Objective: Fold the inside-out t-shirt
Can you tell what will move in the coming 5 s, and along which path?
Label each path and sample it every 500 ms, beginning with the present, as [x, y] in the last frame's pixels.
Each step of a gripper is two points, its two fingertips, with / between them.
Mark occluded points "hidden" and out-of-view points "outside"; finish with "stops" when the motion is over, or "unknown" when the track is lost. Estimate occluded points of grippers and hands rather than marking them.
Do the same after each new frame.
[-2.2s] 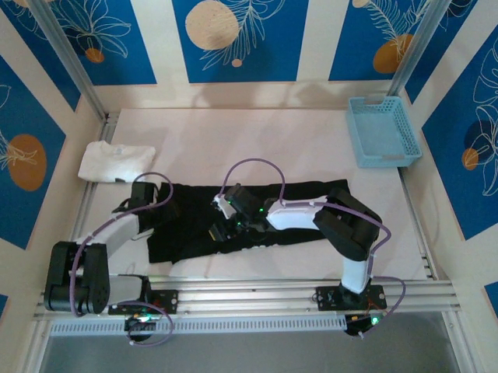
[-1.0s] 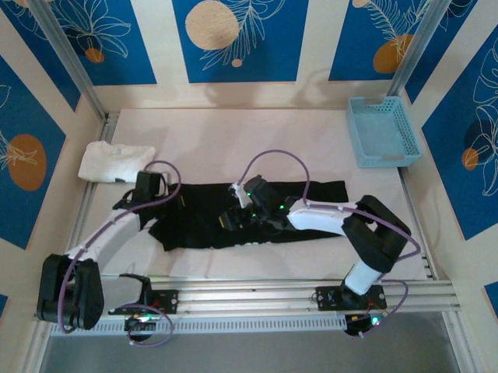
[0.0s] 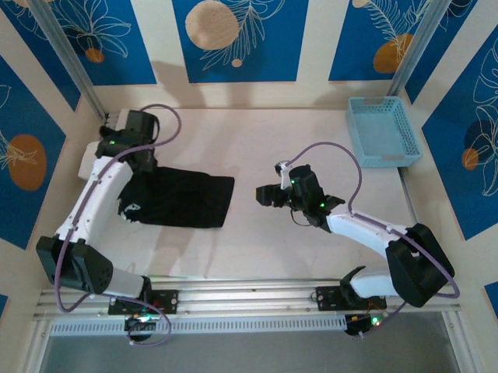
black floral-print t-shirt: [165, 192] [187, 196] [185, 200] [185, 200] [185, 200] [186, 199] [190, 200] [191, 200] [193, 200] [207, 201] [221, 202]
robot's left gripper: [132, 157]/[132, 157] [219, 186]/[235, 191] [191, 207]/[208, 207] [205, 224]/[219, 224] [216, 220]/[219, 220] [221, 214]/[221, 214] [233, 211]/[240, 212] [176, 185]/[192, 181] [158, 214]/[173, 204] [220, 226]/[234, 224] [189, 206]/[202, 200]
robot's right gripper: [258, 190]/[272, 187] [270, 186]/[286, 185] [236, 187]/[250, 187] [226, 187]/[232, 188] [227, 186]/[230, 186] [226, 182]/[227, 183] [232, 179]/[237, 180] [232, 200]/[241, 200] [218, 219]/[227, 217] [260, 180]/[270, 180] [219, 217]/[228, 215]

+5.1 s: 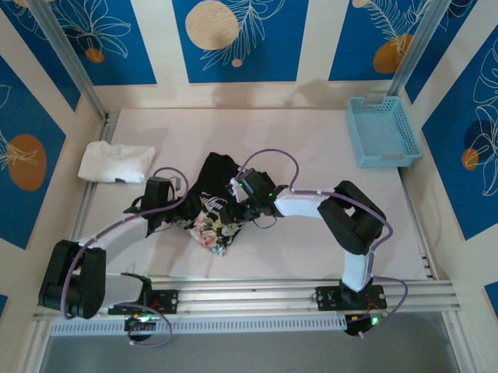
black floral-print t-shirt: [223, 202] [228, 199] [234, 198] stops
robot's left gripper: [186, 208]/[199, 203] [188, 225]/[195, 222] [197, 212]/[207, 210] [207, 214]/[209, 214] [194, 213]/[194, 213] [186, 225]/[195, 223] [184, 189]/[201, 185] [197, 165]/[212, 160] [206, 166]/[218, 162] stops
robot's right gripper: [221, 218]/[230, 217] [242, 209]/[250, 209] [249, 200]/[257, 199] [248, 205]/[256, 204] [248, 206]/[257, 205] [247, 205]/[257, 204] [259, 174]/[276, 176] [259, 164]/[275, 167] [256, 165]/[271, 167] [259, 163]/[277, 165] [259, 167]/[274, 168]

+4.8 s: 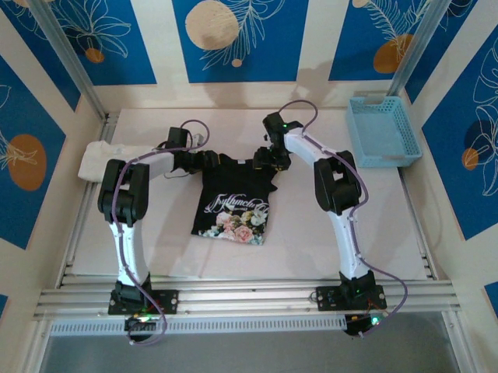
black floral-print t-shirt: [233, 199] [233, 199] [234, 199] [236, 166] [239, 133] [239, 114] [237, 173] stops
robot's left gripper: [208, 167]/[219, 163] [210, 168]/[218, 165] [216, 167]/[216, 167] [214, 155]/[214, 155] [212, 132]/[212, 132] [208, 110]/[208, 109] [207, 163]/[207, 162] [208, 160]/[209, 160] [195, 164]/[206, 160] [202, 172]/[210, 167] [204, 173]/[215, 168]
robot's right gripper: [259, 167]/[275, 168] [260, 168]/[268, 168] [262, 168]/[263, 168] [266, 153]/[266, 153] [265, 128]/[266, 128] [267, 104]/[267, 104] [265, 164]/[265, 164] [261, 157]/[263, 157] [264, 159]/[276, 161] [257, 167]/[271, 173] [255, 168]/[269, 174]

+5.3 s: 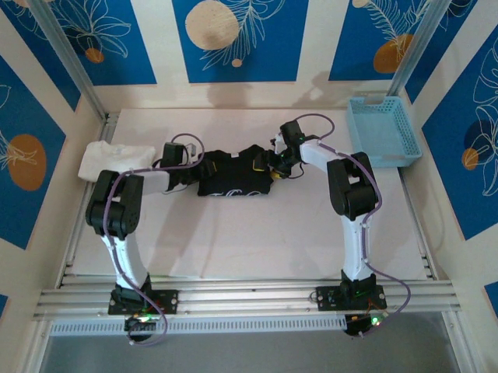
black floral-print t-shirt: [235, 173] [235, 173] [236, 172] [231, 170] [196, 162] [157, 153] [141, 158] [125, 162] [116, 165] stops
robot's left gripper: [203, 174]/[214, 169] [197, 175]/[211, 170] [210, 175]/[218, 172] [213, 171]/[214, 171] [176, 146]/[177, 146] [150, 131]/[151, 131] [114, 133]/[115, 134] [90, 146]/[93, 146] [73, 150]/[99, 147] [100, 160]/[124, 144] [125, 189]/[150, 177]
robot's right gripper: [255, 169]/[268, 174] [255, 169]/[268, 174] [255, 168]/[268, 173] [261, 172]/[275, 177] [260, 169]/[275, 171] [265, 163]/[279, 165] [268, 161]/[283, 164] [268, 165]/[282, 169] [271, 164]/[287, 165] [281, 161]/[303, 159] [315, 175]/[343, 177]

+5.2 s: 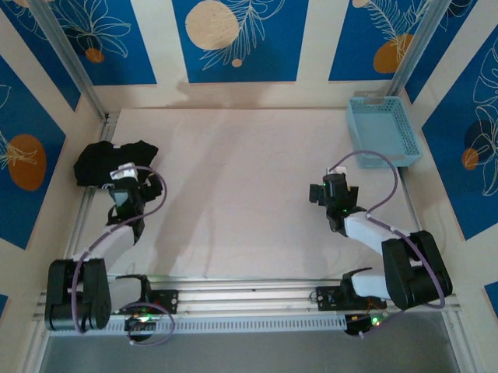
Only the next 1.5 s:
robot's left gripper: [125, 185]/[152, 176] [132, 186]/[159, 181] [141, 180]/[168, 178] [141, 180]/[168, 178]
robot's right gripper: [319, 186]/[347, 187] [318, 173]/[345, 174] stops

